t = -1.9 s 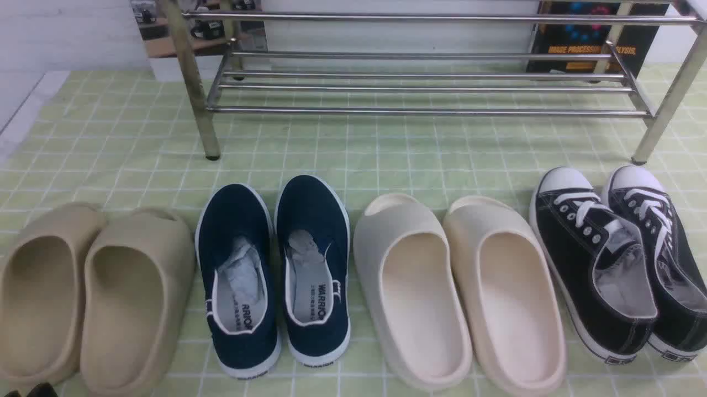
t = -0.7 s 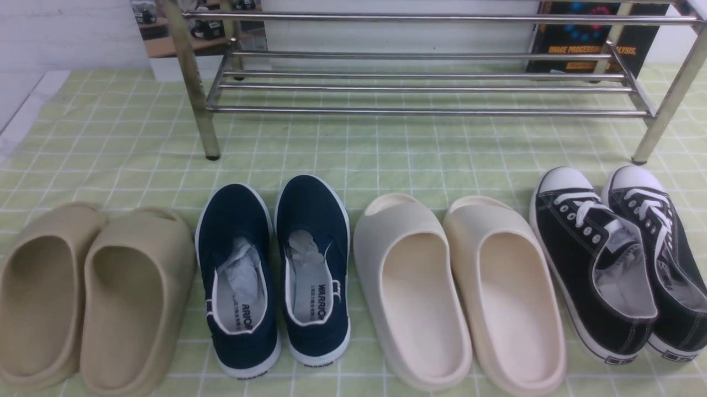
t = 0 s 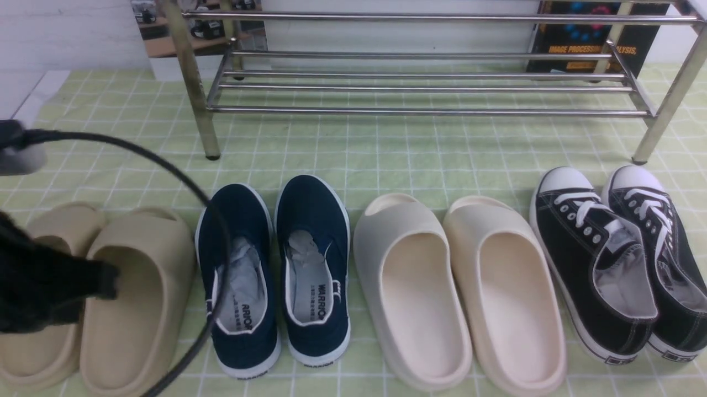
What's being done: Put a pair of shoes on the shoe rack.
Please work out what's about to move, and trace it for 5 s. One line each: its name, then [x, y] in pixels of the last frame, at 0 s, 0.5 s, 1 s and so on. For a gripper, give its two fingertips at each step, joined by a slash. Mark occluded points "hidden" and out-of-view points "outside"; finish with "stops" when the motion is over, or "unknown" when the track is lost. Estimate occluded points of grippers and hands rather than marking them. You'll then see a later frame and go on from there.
navy slip-on shoe: [237, 280] [234, 277] [230, 274] [244, 227] [268, 153] [292, 91] [294, 80] [293, 82] [292, 86] [292, 83] [292, 72]
robot's left gripper: [68, 307]/[68, 307] [195, 304]/[234, 299] [217, 320]/[232, 319] [227, 186]/[229, 186] [276, 140]/[278, 140] [282, 104]/[283, 104] [282, 87]/[284, 87] [273, 77]/[291, 73] [241, 59]/[247, 59] [304, 148]/[304, 148] [297, 115]/[297, 115]

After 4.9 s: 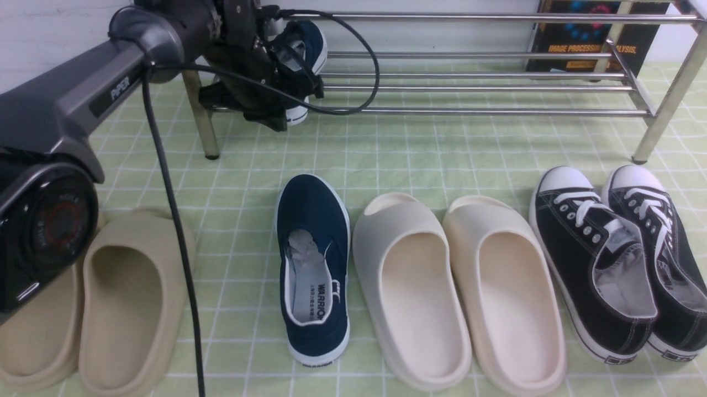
navy slip-on shoe: [314, 269] [314, 269] [314, 269] [314, 269] [314, 269] [314, 269] [323, 225] [333, 182] [337, 140] [356, 103] [357, 89]
robot's left gripper: [297, 121]/[297, 121] [290, 111]/[292, 111] outside [163, 208]/[171, 208] [237, 311]/[245, 312] [266, 288]/[300, 288] [301, 311]/[314, 310] [309, 222]/[310, 222] [320, 162]/[320, 162] [355, 119]/[355, 119] [343, 104]/[345, 104]

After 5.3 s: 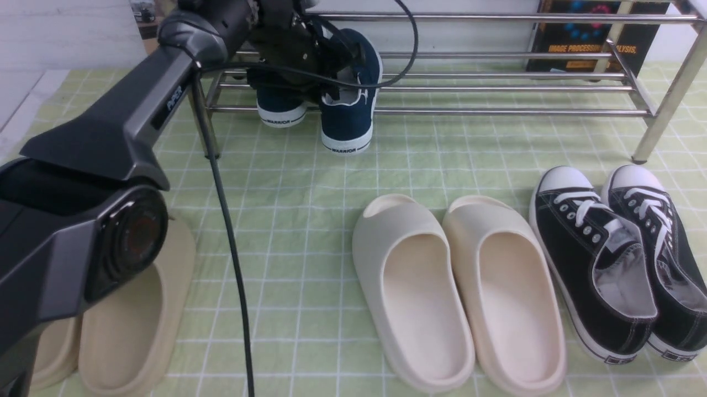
robot's left gripper: [338, 94]/[354, 89] [299, 59]/[312, 58] [352, 171]/[352, 171] [354, 120]/[354, 120] [340, 107]/[340, 107] outside outside outside [14, 318]/[14, 318] [34, 361]/[34, 361] [40, 396]/[40, 396]

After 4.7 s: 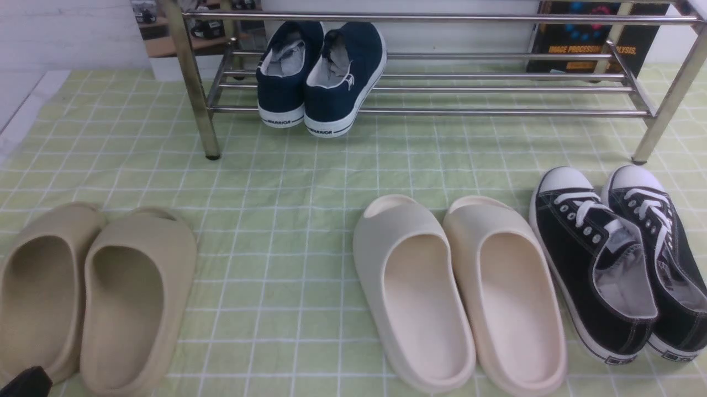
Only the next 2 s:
robot's left gripper: [35, 378]/[35, 378] [41, 396]/[41, 396] stops

